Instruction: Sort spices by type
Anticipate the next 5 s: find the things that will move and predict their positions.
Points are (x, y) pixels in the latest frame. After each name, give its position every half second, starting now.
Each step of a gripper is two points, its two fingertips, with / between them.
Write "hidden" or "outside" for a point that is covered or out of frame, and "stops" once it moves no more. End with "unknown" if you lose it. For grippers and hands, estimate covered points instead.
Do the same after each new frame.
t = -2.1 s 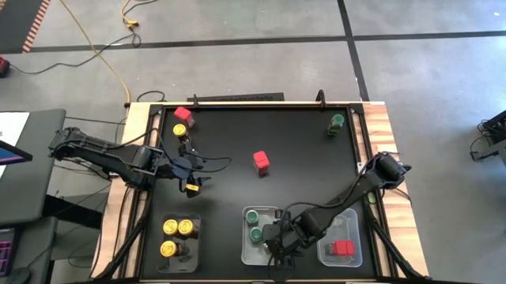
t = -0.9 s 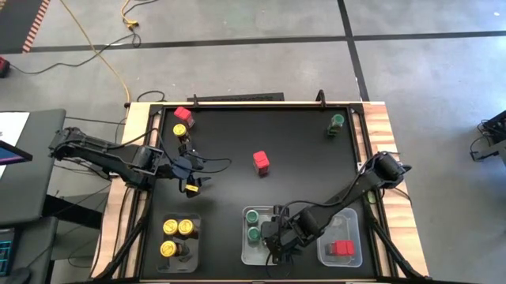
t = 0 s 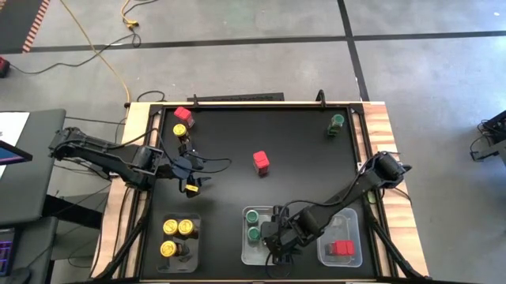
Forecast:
red-lidded spice container: (261, 163) (261, 163) (261, 163) (261, 163) (261, 163) (261, 163) (261, 163) (268, 166) (276, 168) (316, 193) (339, 220)
robot's right gripper: (268, 248)/(269, 231) (274, 246)/(275, 224) (282, 238)/(283, 216) (274, 228)/(278, 208) (261, 208)/(269, 189) (253, 151)/(268, 143) (252, 160)/(267, 151) (262, 162)/(273, 155) (271, 170)/(280, 161) (317, 194)/(323, 182) (345, 223)/(348, 209)

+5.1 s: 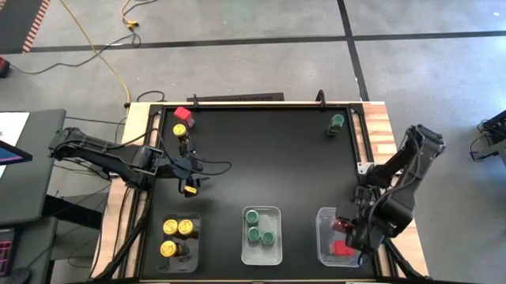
robot's left gripper: (208, 163)/(210, 178) (208, 163)/(210, 178) (208, 163)/(210, 178) (208, 163)/(210, 178) (208, 163)/(210, 178) (208, 163)/(210, 178) (209, 163)/(213, 177) (214, 143)/(221, 155) (194, 102)/(206, 110) (176, 114)/(190, 116) (175, 127)/(189, 126)
robot's right gripper: (345, 225)/(348, 212) (339, 233)/(341, 219) (340, 236)/(340, 222) (340, 239)/(340, 222) (343, 238)/(342, 220) (349, 235)/(350, 217) (329, 199)/(338, 188) (309, 171)/(321, 167) (288, 139)/(297, 135) (285, 143)/(295, 138) (284, 151)/(291, 144)

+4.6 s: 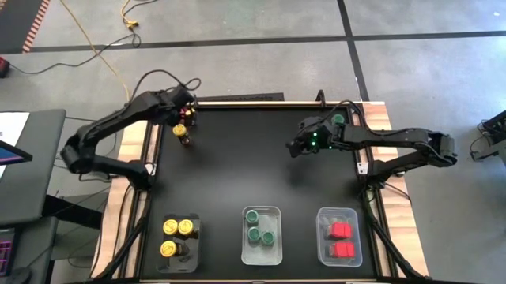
yellow-lidded spice jar: (182, 134) (182, 134) (182, 134) (181, 134) (181, 134) (182, 135) (195, 139) (221, 165) (220, 208) (197, 234) (189, 244)
robot's left gripper: (175, 118)/(189, 120) (174, 128)/(188, 128) (173, 130)/(187, 129) (174, 133)/(188, 132) (175, 131)/(186, 130) (177, 131)/(187, 131) (187, 134)/(197, 134) (215, 159)/(222, 159) (214, 202)/(222, 209) (188, 228)/(192, 242) (181, 239)/(185, 253)
robot's right gripper: (284, 144)/(294, 140) (284, 152)/(291, 144) (284, 154)/(290, 146) (284, 154)/(290, 146) (284, 154)/(290, 146) (284, 154)/(290, 146) (284, 155)/(290, 145) (284, 160)/(289, 149) (283, 168)/(288, 159) (282, 172)/(288, 163) (281, 174)/(287, 166)

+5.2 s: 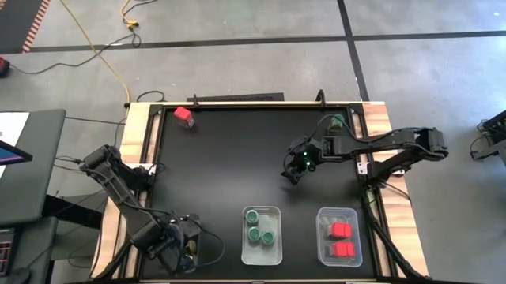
robot's left gripper: (180, 239)/(185, 253) (185, 241)/(190, 254) (187, 238)/(193, 251) (185, 240)/(193, 252) (185, 243)/(193, 255) (184, 244)/(192, 259) (174, 230)/(180, 247) (196, 210)/(197, 229) (241, 175)/(242, 192) (249, 141)/(254, 155) (224, 143)/(230, 155)
robot's right gripper: (281, 175)/(287, 167) (280, 175)/(286, 167) (280, 175)/(286, 167) (280, 175)/(286, 167) (280, 175)/(286, 167) (280, 175)/(286, 167) (280, 175)/(286, 167) (279, 175)/(286, 167) (275, 173)/(281, 165) (268, 157)/(273, 149) (289, 126)/(294, 114)

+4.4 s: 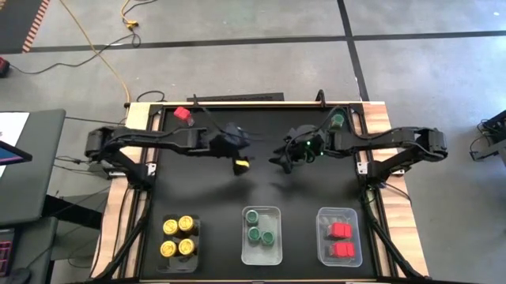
robot's left gripper: (252, 144)/(256, 159) (227, 144)/(232, 157) (217, 142)/(223, 155) (217, 143)/(223, 155) (217, 143)/(223, 156) (217, 146)/(222, 159) (217, 147)/(222, 160) (216, 147)/(222, 160) (217, 149)/(222, 163) stops
robot's right gripper: (268, 160)/(273, 152) (284, 131)/(289, 120) (322, 111)/(326, 99) (327, 115)/(331, 103) (333, 123)/(335, 111) (334, 125)/(335, 113) (339, 130)/(338, 118) (340, 128)/(340, 116) (338, 133)/(339, 121) (342, 134)/(342, 123) (343, 132)/(344, 121)

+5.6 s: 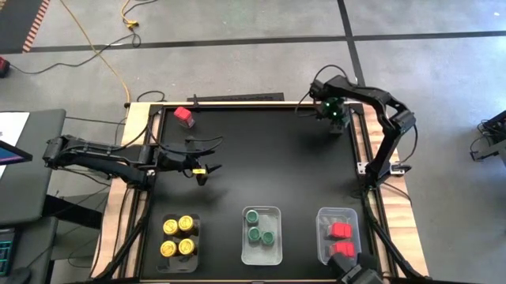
green-capped spice bottle: (333, 122) (321, 127) (285, 173) (268, 214) (257, 228) (259, 225) (262, 224) stops
robot's left gripper: (217, 152)/(222, 165) (217, 152)/(222, 165) (218, 156)/(222, 169) (214, 160)/(218, 173) stops
robot's right gripper: (341, 130)/(343, 121) (326, 131)/(329, 121) (293, 176)/(295, 164) (277, 215)/(279, 202) (277, 225)/(278, 212) (275, 224)/(276, 212) (271, 224)/(272, 211) (270, 226)/(272, 212) (270, 226)/(272, 212) (266, 226)/(268, 212) (266, 226)/(267, 212)

